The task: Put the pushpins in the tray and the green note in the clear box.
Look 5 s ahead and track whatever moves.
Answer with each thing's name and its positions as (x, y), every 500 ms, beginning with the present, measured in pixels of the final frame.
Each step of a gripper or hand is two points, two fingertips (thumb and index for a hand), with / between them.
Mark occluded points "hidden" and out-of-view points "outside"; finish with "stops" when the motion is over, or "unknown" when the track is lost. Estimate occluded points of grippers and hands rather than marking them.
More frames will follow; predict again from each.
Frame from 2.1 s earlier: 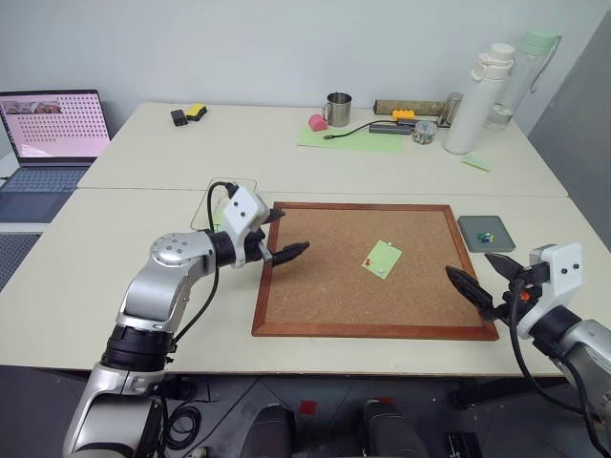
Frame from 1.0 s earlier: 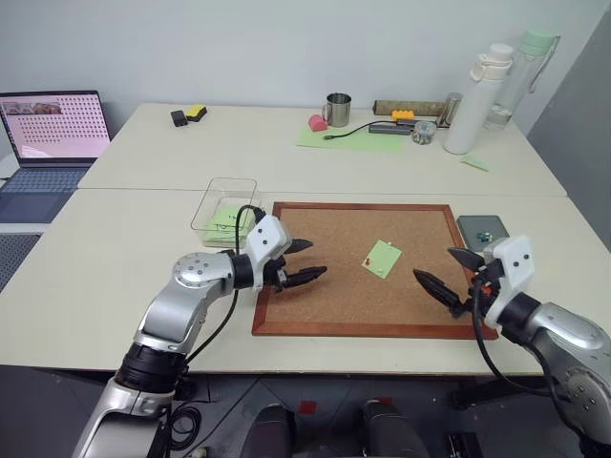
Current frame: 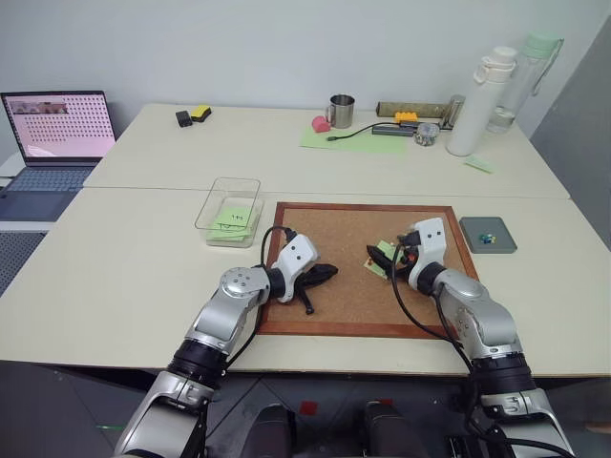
white pushpin: (390, 244) (390, 244) hidden hidden hidden hidden hidden hidden (479, 235) stops
right gripper: (367, 246)/(398, 237) (384, 240)/(396, 237) (385, 240)/(389, 238) (384, 231)/(388, 228) (413, 221)/(417, 217) (479, 218)/(484, 213) (470, 219)/(479, 215) (454, 226)/(467, 220) (397, 261)/(407, 252) (371, 269)/(378, 262) (369, 262)/(372, 259)

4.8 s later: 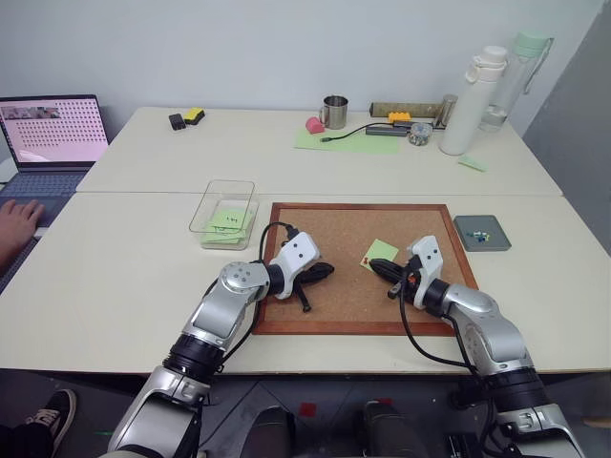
green note: (379, 258) (380, 258) (380, 258) (378, 258) (377, 258) (377, 258) (377, 258) (376, 257) (379, 245) (386, 243) (376, 249)
left gripper: (334, 269)/(332, 266) (335, 269)/(333, 266) (335, 269)/(333, 266) (332, 271)/(330, 268) (331, 271)/(329, 268) (331, 271)/(329, 268) (331, 272)/(329, 269) (330, 273)/(328, 270) (331, 273)/(329, 270) (341, 256)/(333, 251) (360, 240)/(352, 236)
right gripper: (368, 262)/(371, 260) (377, 253)/(380, 250) (412, 217)/(415, 214) (462, 212)/(465, 208) (479, 209)/(488, 207) (423, 235)/(433, 229) (366, 256)/(375, 248) (353, 256)/(357, 252) (353, 247)/(356, 243) (361, 252)/(363, 248) (352, 267)/(354, 263)
human hand: (0, 210)/(12, 200) (11, 201)/(19, 190) (53, 181)/(70, 172) outside outside outside outside outside outside outside outside

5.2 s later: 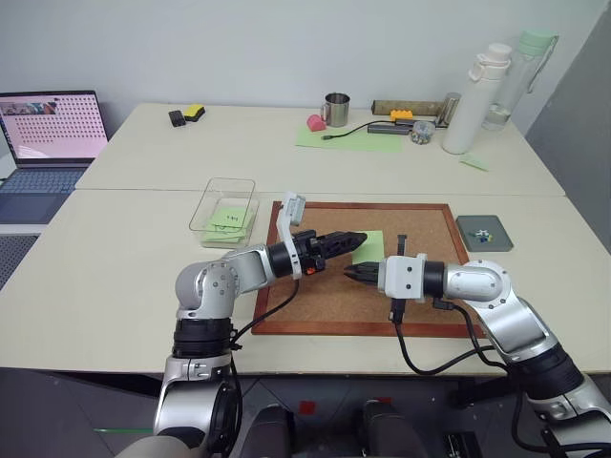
green note: (368, 252) (368, 251) (364, 259) (349, 271) (344, 258) (337, 257) (333, 250) (349, 248) (384, 250) (362, 232) (278, 197)
red pushpin: hidden hidden hidden (348, 252) (343, 238) (338, 239) (338, 239) hidden hidden hidden hidden
left gripper: (368, 237)/(364, 234) (365, 239)/(361, 237) (352, 245)/(349, 242) (340, 250)/(337, 247) (348, 256)/(344, 253) (352, 252)/(348, 249) (343, 246)/(341, 243) (362, 246)/(359, 244) (399, 252)/(396, 250) (377, 236)/(374, 234) (290, 200)/(286, 198)
right gripper: (344, 273)/(345, 269) (339, 270)/(340, 266) (343, 263)/(344, 258) (346, 255)/(346, 250) (340, 239)/(340, 235) (335, 241)/(335, 236) (345, 235)/(346, 229) (398, 208)/(400, 205) (462, 216)/(464, 211) (459, 218)/(470, 214) (400, 225)/(409, 214)

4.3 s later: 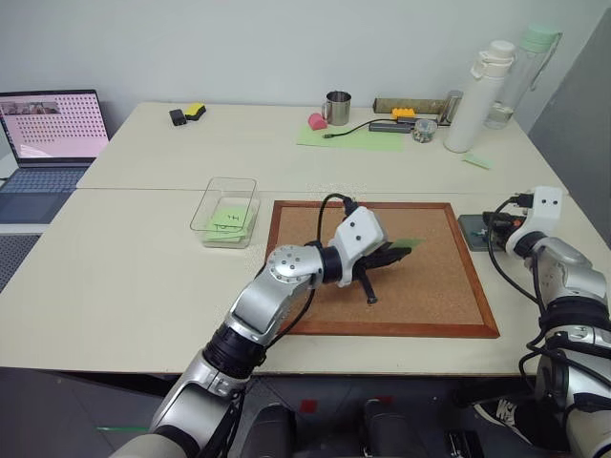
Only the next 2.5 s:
green note: (396, 246) (312, 211) (228, 176) (193, 172) (219, 193) (239, 209)
white pushpin: (480, 234) (481, 235) (482, 235) (493, 239) stops
white pushpin: (485, 232) (486, 232) (487, 233) (497, 236) stops
left gripper: (411, 251)/(410, 248) (325, 215)/(322, 212) (238, 179)/(234, 177) (207, 170)/(197, 166) (245, 179)/(220, 171) (314, 209)/(296, 193)
right gripper: (483, 216)/(494, 214) (424, 222)/(434, 214) (365, 228)/(373, 215) (333, 239)/(341, 223) (338, 240)/(347, 224) (359, 239)/(370, 224)

